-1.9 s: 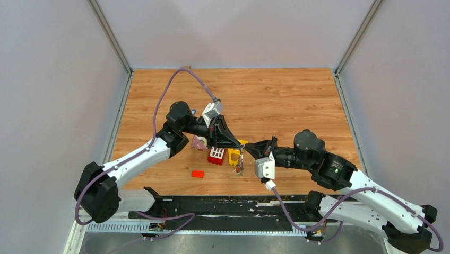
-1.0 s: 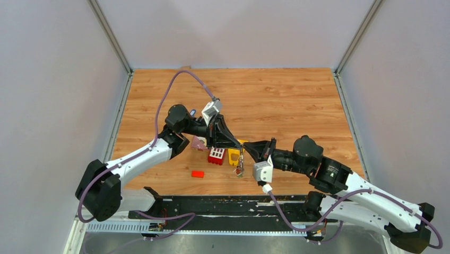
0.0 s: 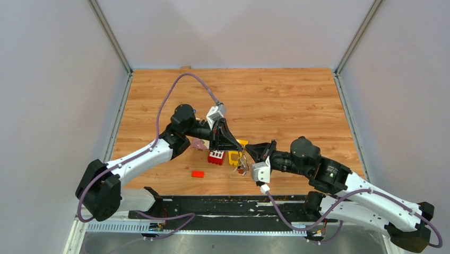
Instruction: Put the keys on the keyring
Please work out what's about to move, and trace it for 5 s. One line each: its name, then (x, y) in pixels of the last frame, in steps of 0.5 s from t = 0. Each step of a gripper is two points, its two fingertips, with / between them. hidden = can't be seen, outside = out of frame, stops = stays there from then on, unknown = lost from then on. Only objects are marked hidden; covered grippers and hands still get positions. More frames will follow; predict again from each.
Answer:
large metal keyring with keys: (243, 162) (243, 162) (243, 162) (242, 161) (240, 160) (238, 158) (238, 159) (241, 137) (243, 136) hidden hidden
key with yellow tag: (245, 144) (247, 142) (249, 141) (246, 143) (244, 143) (241, 147) (239, 152) (243, 139) (245, 135) hidden (265, 142)
robot's left gripper: (243, 150)/(243, 150) (244, 149)/(244, 149) (244, 149)/(244, 149) (244, 148)/(244, 148) (242, 147)/(242, 147) (240, 147)/(240, 147) (240, 145)/(240, 145) (243, 126)/(243, 126) (245, 123)/(245, 123) (241, 121)/(242, 124) (239, 126)/(245, 138)
robot's right gripper: (245, 147)/(245, 146) (246, 147)/(246, 146) (247, 145)/(247, 144) (247, 145)/(247, 144) (246, 145)/(246, 144) (252, 139)/(252, 136) (253, 145)/(255, 134) (246, 148)/(248, 136) (246, 137)/(247, 135) (258, 130)/(259, 129) (271, 132)/(271, 131)

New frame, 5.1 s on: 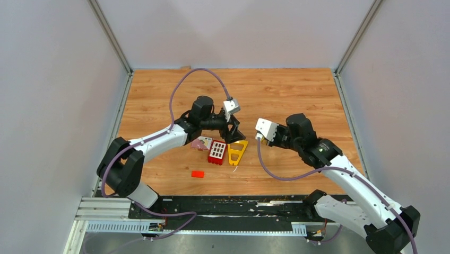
key with yellow tag: (265, 142) (267, 139) hidden (256, 146) (251, 148) (250, 148) (250, 148) (250, 147) hidden hidden (250, 146)
robot's left gripper: (240, 124)/(245, 137) (234, 116)/(241, 132) (217, 111)/(228, 126) (215, 111)/(226, 127) (215, 111)/(226, 127) (214, 111)/(225, 127) (208, 109)/(221, 125) (209, 111)/(221, 127) (207, 112)/(219, 128) (202, 111)/(214, 126) (202, 111)/(214, 126)
robot's right gripper: (272, 133)/(273, 132) (277, 129)/(278, 128) (269, 140)/(270, 139) (262, 161)/(262, 158) (261, 179)/(259, 168) (263, 154)/(264, 146) (260, 149)/(262, 143) (268, 155)/(269, 150) (259, 161)/(258, 156) (256, 161)/(255, 157) (257, 162)/(256, 159)

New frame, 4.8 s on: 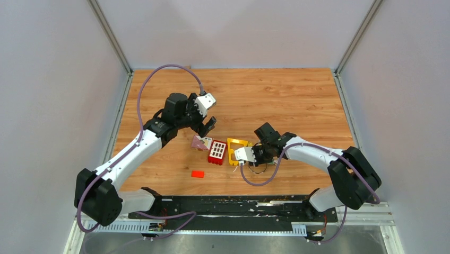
robot's left gripper: (202, 111)/(214, 126) (202, 111)/(214, 126) (202, 111)/(214, 126) (202, 111)/(214, 126) (202, 111)/(214, 126) (202, 111)/(214, 126) (202, 111)/(214, 126) (208, 120)/(215, 137) (244, 147)/(236, 161) (258, 160)/(253, 165) (258, 166)/(253, 170)
robot's right gripper: (257, 162)/(256, 158) (257, 163)/(256, 160) (256, 162)/(255, 157) (255, 165)/(253, 160) (255, 163)/(253, 158) (254, 164)/(252, 159) (254, 165)/(252, 162) (257, 162)/(256, 159) (275, 136)/(278, 130) (284, 137)/(287, 133) (288, 138)/(291, 135)

